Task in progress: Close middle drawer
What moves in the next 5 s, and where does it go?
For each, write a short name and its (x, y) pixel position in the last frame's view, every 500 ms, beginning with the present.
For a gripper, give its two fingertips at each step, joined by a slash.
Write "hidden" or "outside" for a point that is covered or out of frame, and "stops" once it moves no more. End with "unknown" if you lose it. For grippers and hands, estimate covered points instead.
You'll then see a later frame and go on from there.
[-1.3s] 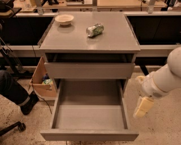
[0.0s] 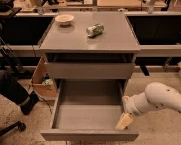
grey drawer: (90, 110) (90, 110) (90, 110) (90, 110) (90, 110) (90, 109) (90, 106) (90, 103) (90, 100) (90, 98) (90, 98)
robot gripper: (124, 97)/(118, 129) (119, 101)/(113, 131) (113, 105)/(107, 134) (108, 108)/(101, 137) (103, 110)/(97, 138) (99, 113)/(94, 136) (96, 115)/(93, 130) (95, 115)/(93, 123) (95, 112)/(93, 116) (95, 109)/(94, 111) (96, 109)/(96, 112)

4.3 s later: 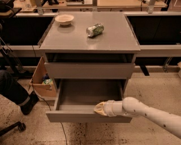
grey drawer: (90, 99) (90, 98) (90, 98) (90, 98) (90, 98) (90, 98) (90, 96) (90, 92) (90, 88) (90, 85) (90, 82)
robot gripper: (94, 108)/(94, 110) (95, 109)/(95, 111) (98, 109)/(97, 113) (99, 115)/(98, 118) (99, 117)/(99, 119) (98, 116)/(98, 117) (97, 113)/(96, 114) (92, 107)/(92, 108) (88, 101)/(87, 103) (86, 96)/(86, 97) (85, 91)/(84, 93)

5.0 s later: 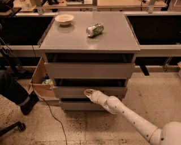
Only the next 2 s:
robot gripper: (85, 91)/(84, 93) (86, 94)/(85, 95) (87, 96)/(86, 97) (89, 100)/(89, 101) (94, 106)/(94, 108)

